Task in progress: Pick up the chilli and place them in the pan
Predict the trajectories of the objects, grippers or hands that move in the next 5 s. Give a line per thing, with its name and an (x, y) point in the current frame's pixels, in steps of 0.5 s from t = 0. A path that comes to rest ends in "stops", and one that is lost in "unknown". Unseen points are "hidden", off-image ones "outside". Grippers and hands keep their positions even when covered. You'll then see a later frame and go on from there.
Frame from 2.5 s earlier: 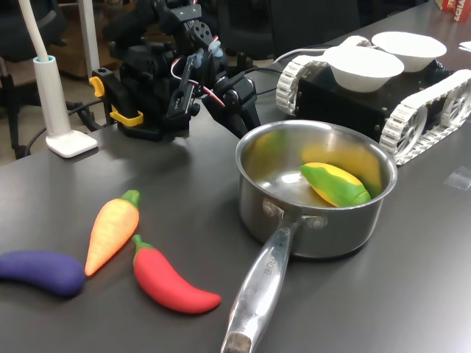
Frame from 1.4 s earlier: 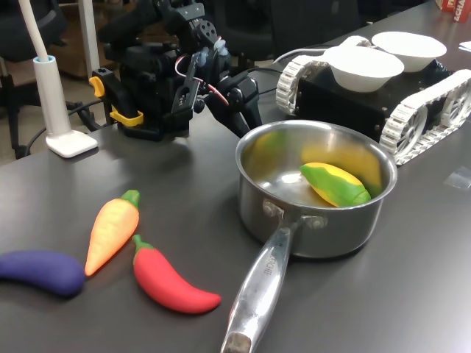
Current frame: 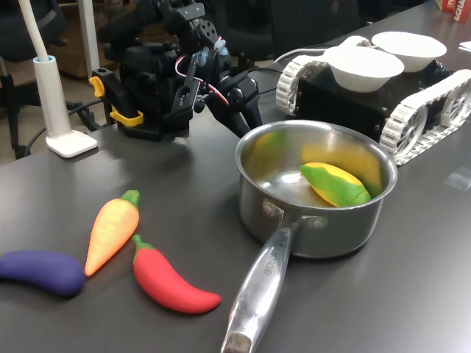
robot's right gripper: (263, 140) (260, 141) (249, 133) (248, 118) (241, 105) (235, 77) (221, 61) (204, 58) (181, 87) (175, 104) (166, 120)

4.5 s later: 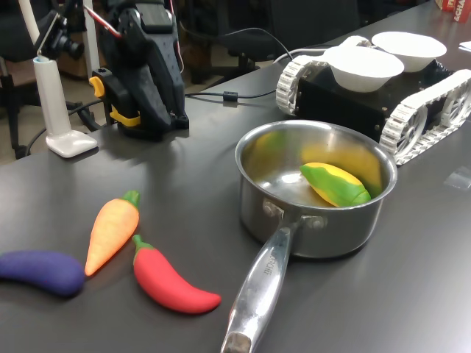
robot's right gripper: (175, 104) (166, 120) (152, 139) (143, 170) (162, 203) (165, 208) (159, 219) (168, 238) (170, 252) (171, 264) (168, 276)

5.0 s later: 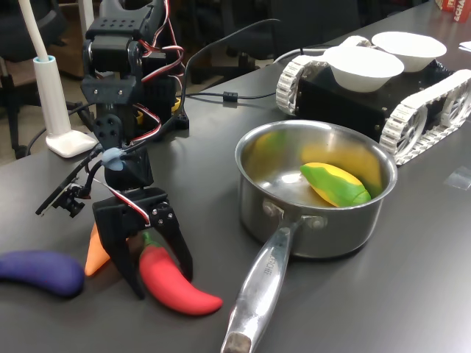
red toy chilli: (172, 282) (170, 281) (184, 250) (197, 186) (210, 122) (224, 57) (257, 45) (289, 32) (315, 44) (324, 88) (312, 114)
robot's right gripper: (168, 276) (154, 277) (185, 244) (208, 157) (221, 71) (241, 28) outside outside (328, 28) (338, 87) (321, 132)

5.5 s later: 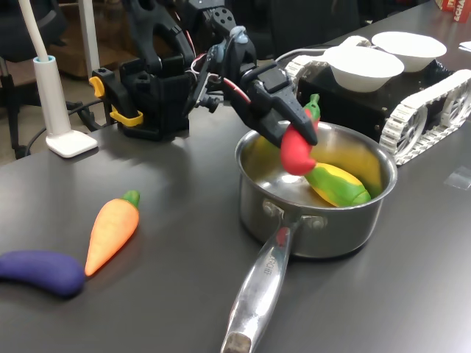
red toy chilli: (300, 141) (311, 182) (323, 189) (311, 183) (305, 182) stops
robot's right gripper: (311, 138) (310, 121) (305, 73) outside outside outside outside (267, 68) (256, 138) (255, 143) (257, 142)

